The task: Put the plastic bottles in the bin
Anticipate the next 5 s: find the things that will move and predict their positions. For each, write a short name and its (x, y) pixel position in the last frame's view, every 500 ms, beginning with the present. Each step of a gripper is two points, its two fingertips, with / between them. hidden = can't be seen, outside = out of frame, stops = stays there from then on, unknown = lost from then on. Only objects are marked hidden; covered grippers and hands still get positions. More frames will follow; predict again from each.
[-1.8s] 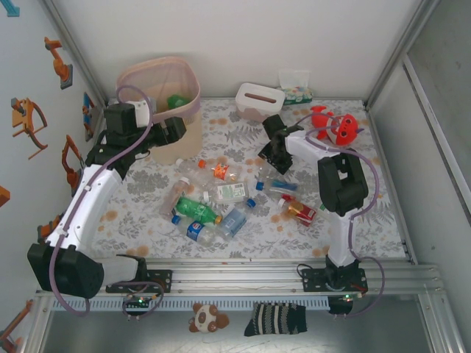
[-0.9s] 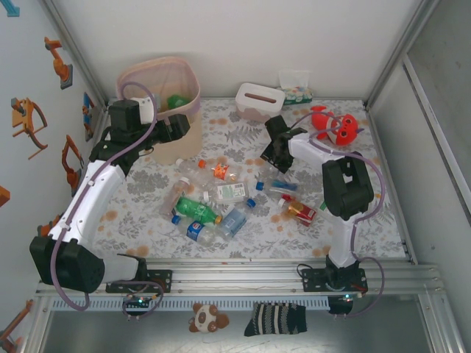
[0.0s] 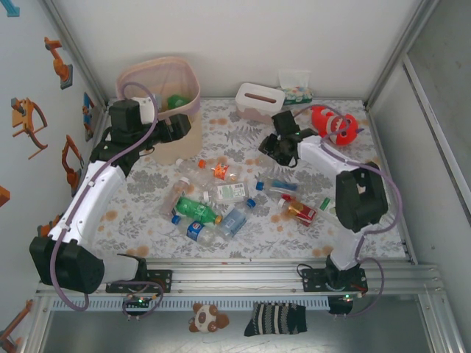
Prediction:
clear water bottle with blue label: (267, 154) (262, 120) (255, 105) (236, 118) (233, 121) (224, 111) (215, 101) (195, 88) (160, 71) (152, 94) (158, 104)
robot's left gripper: (169, 124)/(189, 122) (182, 112)/(198, 115) (210, 108)/(219, 123) (229, 106)/(233, 134) (238, 116)/(239, 136) (238, 118)/(238, 134) (226, 108)/(233, 122) (189, 75)/(202, 84) (157, 74)/(171, 74) (146, 80)/(159, 77) (150, 99)/(163, 97)
robot's right gripper: (264, 150)/(274, 157) (256, 128)/(266, 130) (252, 120)/(260, 115) (236, 137)/(240, 125) (235, 142)/(237, 129) (234, 143)/(237, 127) (247, 143)/(256, 124) (248, 142)/(258, 124) stops

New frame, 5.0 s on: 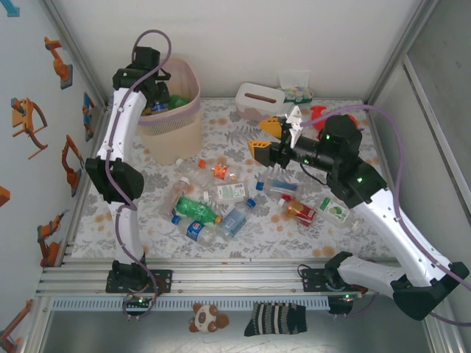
clear blue-capped bottle with blue and red label: (280, 188) (280, 188) (280, 188) (280, 188) (280, 188) (280, 188) (280, 188) (279, 187) (278, 182) (277, 176) (269, 161)
robot's left gripper: (150, 100)/(163, 97) (152, 116)/(164, 114) (150, 115)/(168, 111) (147, 102)/(166, 98) (150, 98)/(168, 93) (150, 95)/(168, 90) (152, 99)/(169, 94) (151, 102)/(169, 96) (151, 102)/(169, 97) (151, 102)/(169, 96) (156, 99)/(172, 96)
robot's right gripper: (249, 143)/(259, 127) (249, 144)/(259, 128) (249, 145)/(260, 130) (256, 144)/(269, 132) (268, 158)/(284, 151) (271, 185)/(282, 172) (274, 197)/(280, 182) (271, 197)/(275, 182) (271, 198)/(274, 185) (272, 187)/(275, 175) (260, 166)/(266, 154)

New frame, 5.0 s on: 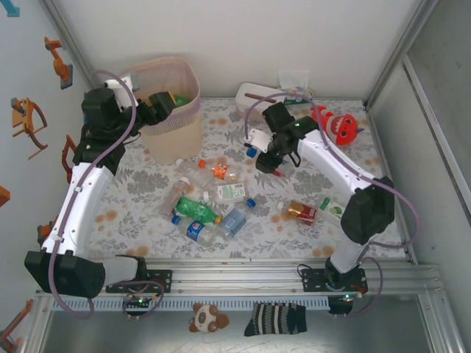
clear blue-capped bottle with blue and red label: (269, 161) (255, 144) (253, 136) (246, 133) (242, 131) (242, 131) (234, 120) (206, 87) (174, 64) (156, 68) (163, 85)
robot's left gripper: (156, 99)/(172, 97) (178, 89)/(190, 99) (211, 103)/(216, 127) (234, 117)/(234, 148) (245, 130)/(242, 153) (245, 133)/(243, 152) (237, 125)/(239, 142) (205, 94)/(215, 105) (174, 76)/(185, 75) (158, 73)/(167, 65) (164, 90)/(170, 81)
robot's right gripper: (260, 166)/(266, 154) (248, 148)/(255, 135) (248, 142)/(252, 126) (244, 138)/(246, 120) (243, 140)/(244, 121) (244, 144)/(245, 120) (251, 146)/(256, 116) (251, 148)/(257, 119) (253, 150)/(259, 121) (255, 152)/(262, 124) (259, 152)/(268, 124)

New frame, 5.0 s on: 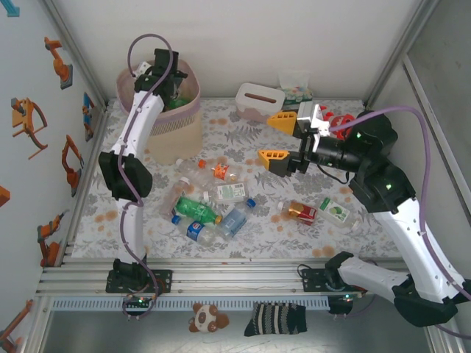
clear blue-capped bottle with blue and red label: (163, 85) (164, 95) stops
bottle with red and gold label: (298, 211) (298, 211) (298, 211) (298, 211) (298, 211) (299, 211) (299, 211) (299, 211) (297, 213) (295, 212) (293, 197)
robot's left gripper: (164, 90)/(170, 81) (168, 99)/(172, 84) (168, 94)/(171, 76) (165, 78)/(168, 59) (158, 82)/(168, 66) (162, 109)/(177, 102) (160, 129)/(176, 125) (162, 151)/(179, 147) (158, 154)/(175, 149) (157, 153)/(174, 145) (159, 137)/(177, 129)
robot's right gripper: (259, 152)/(268, 124) (259, 154)/(267, 126) (257, 153)/(266, 126) (257, 151)/(266, 125) (257, 143)/(273, 128) (268, 158)/(288, 158) (277, 188)/(300, 186) (278, 207)/(303, 204) (279, 212)/(303, 212) (286, 212)/(301, 212) (287, 211)/(301, 210)

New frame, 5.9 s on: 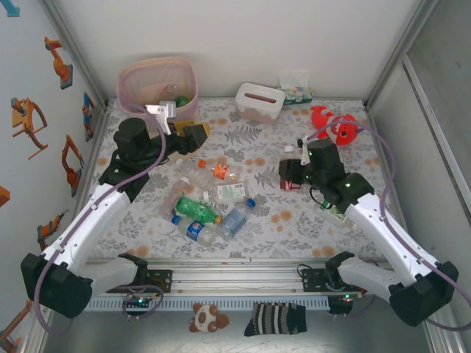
bottle with red and gold label: (290, 169) (280, 151) (269, 145) (258, 142) (250, 150) (249, 152) (238, 137) (224, 120) (171, 86) (148, 78) (150, 92)
robot's left gripper: (194, 123)/(208, 127) (215, 123)/(223, 138) (238, 136)/(240, 157) (252, 142)/(252, 168) (250, 148)/(247, 172) (250, 152)/(247, 170) (246, 150)/(246, 166) (218, 121)/(224, 133) (156, 81)/(168, 84) (141, 79)/(154, 80) (149, 94)/(160, 93)
robot's right gripper: (282, 166)/(296, 166) (275, 145)/(286, 143) (264, 138)/(273, 133) (257, 141)/(261, 128) (247, 157)/(250, 140) (246, 158)/(249, 140) (252, 158)/(263, 132) (258, 154)/(272, 129) (252, 154)/(266, 130) stops

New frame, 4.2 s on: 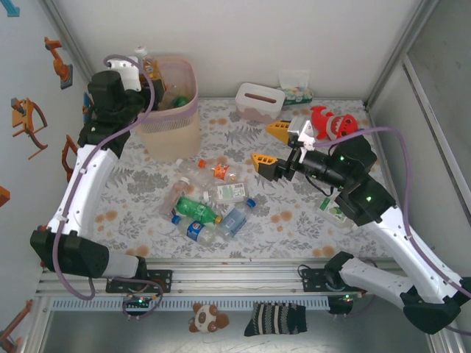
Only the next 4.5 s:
bottle with red and gold label: (149, 72) (147, 82) (152, 99) (155, 104) (155, 104) (155, 105) hidden hidden hidden hidden
robot's left gripper: (146, 79)/(159, 81) (144, 84)/(156, 84) (156, 102)/(166, 101) (160, 116)/(170, 114) (158, 116)/(173, 114) (154, 103)/(170, 100) (155, 93)/(172, 91) (160, 100)/(176, 98) stops
robot's right gripper: (252, 154)/(266, 130) (252, 154)/(264, 131) (253, 156)/(266, 133) (254, 158)/(267, 135) (255, 156)/(269, 134) (259, 149)/(277, 131) (286, 136)/(309, 131) (314, 155)/(334, 161) (313, 181)/(329, 198) (312, 190)/(324, 215)

